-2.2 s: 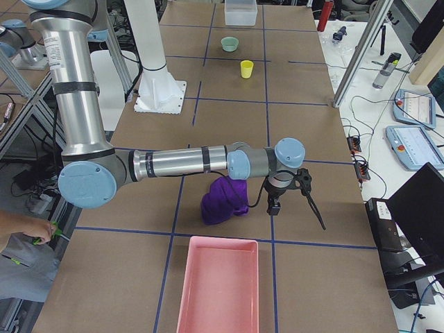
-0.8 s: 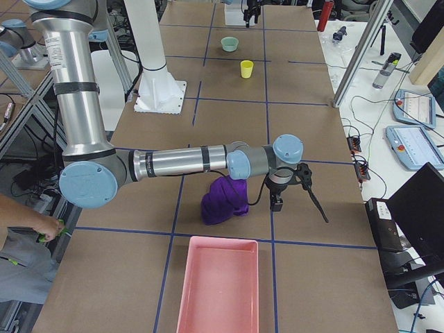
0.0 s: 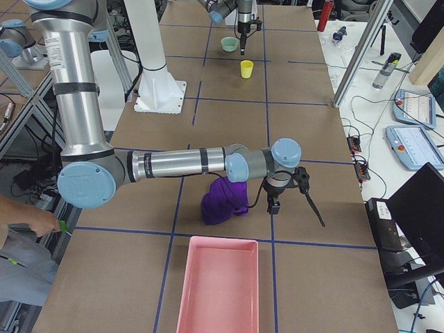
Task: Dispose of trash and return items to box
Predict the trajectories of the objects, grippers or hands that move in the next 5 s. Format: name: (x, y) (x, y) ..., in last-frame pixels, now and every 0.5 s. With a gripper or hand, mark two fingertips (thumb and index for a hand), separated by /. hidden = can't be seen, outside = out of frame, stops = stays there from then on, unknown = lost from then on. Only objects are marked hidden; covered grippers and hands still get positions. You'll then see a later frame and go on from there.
yellow cup: (246, 69) (246, 69) (246, 69) (245, 68) (243, 67) (248, 53) (254, 39) (259, 23) (259, 7) (253, 1) (244, 4)
hand on the left: (59, 223)/(56, 232) (56, 231)/(51, 241) (53, 236)/(46, 245) (54, 208)/(49, 216) (55, 181)/(52, 187) outside outside outside outside outside (103, 135)/(103, 141)
hand on the right: outside outside outside outside (101, 119)/(105, 123) outside outside outside (98, 128)/(100, 137) (99, 129)/(102, 138) (101, 131)/(105, 140)
robot's left gripper: (243, 51)/(242, 56) (247, 56)/(246, 62) (245, 61)/(244, 67) (241, 66)/(241, 71) (242, 67)/(242, 68) (245, 65)/(245, 65) (259, 43)/(259, 44) (260, 22)/(260, 23) (259, 0)/(259, 1) outside (241, 6)/(241, 6)
robot's right gripper: (267, 189)/(270, 210) (267, 189)/(269, 211) (266, 190)/(269, 211) (266, 190)/(269, 211) (266, 190)/(269, 211) (265, 187)/(268, 208) (263, 189)/(266, 210) (260, 189)/(265, 210) (256, 191)/(261, 212) stops

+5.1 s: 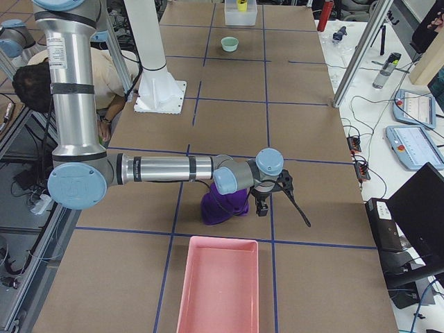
purple cloth: (225, 199) (225, 199) (225, 199) (225, 199) (225, 199) (225, 199) (225, 198) (225, 197) (229, 215) (234, 241) (240, 267)
robot's left gripper: (241, 7)/(241, 7) (239, 11)/(239, 11) (239, 10)/(238, 12) (246, 2)/(244, 7) outside outside/(250, 5) (255, 2)/(250, 7) (255, 3)/(250, 8) (253, 7)/(249, 13) (251, 10)/(248, 16) (247, 20)/(245, 25)
robot's right gripper: (254, 192)/(259, 212) (254, 192)/(258, 212) (253, 189)/(257, 209) (251, 185)/(255, 205) (245, 172)/(248, 191) (225, 166)/(225, 184) (221, 172)/(221, 188) (222, 180)/(221, 185) (229, 175)/(229, 176) (236, 203)/(236, 204) (242, 246)/(242, 247)

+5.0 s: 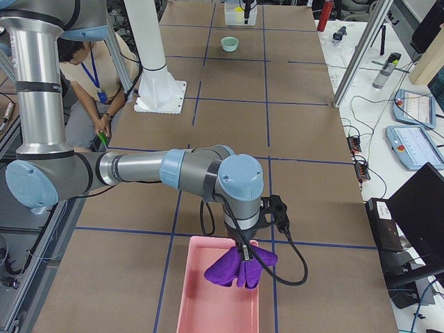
mint green bowl: (230, 44) (230, 44) (230, 44) (230, 44) (230, 44) (231, 44) hidden hidden hidden hidden (243, 4)
purple cloth: (240, 268) (231, 280) (223, 291) stops
robot's left gripper: (247, 20)/(245, 25) (242, 27)/(242, 33) (233, 36)/(234, 43) (228, 42)/(228, 50) (229, 48)/(229, 55) (230, 52)/(231, 52) (239, 35)/(239, 35) (249, 8)/(249, 8) outside (246, 3)/(246, 3) (242, 6)/(242, 7)
robot's right gripper: (242, 247)/(242, 248) (224, 271)/(224, 273) (224, 262)/(225, 274) (226, 245)/(230, 274) (226, 244)/(231, 272) (226, 243)/(231, 272) (229, 237)/(235, 265) (234, 226)/(240, 253) (234, 225)/(240, 252) stops

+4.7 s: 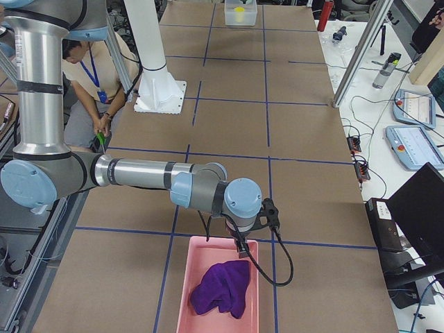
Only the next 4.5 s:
hand on the left: (100, 129)/(98, 136) (101, 129)/(99, 136) (101, 130)/(99, 136) (100, 130)/(97, 136) (95, 129)/(92, 136) (89, 128)/(85, 136) (82, 127)/(77, 137) stops
hand on the right: (101, 128)/(105, 136) (101, 128)/(105, 136) (101, 129)/(105, 136) (101, 129)/(104, 137) (98, 130)/(102, 138) (95, 131)/(98, 139) (92, 132)/(94, 141) (91, 134)/(93, 143) (91, 137)/(94, 145) (90, 139)/(95, 147)
robot's left gripper: (243, 5)/(243, 5) (242, 5)/(242, 8) (247, 3)/(246, 9) outside outside outside outside outside outside outside
robot's right gripper: (234, 223)/(240, 249) (235, 221)/(241, 248) (241, 205)/(245, 231) (244, 190)/(248, 214) (243, 188)/(246, 212) (241, 188)/(244, 211) (235, 193)/(239, 217) (239, 191)/(242, 215) (237, 198)/(239, 222) (237, 200)/(239, 224)

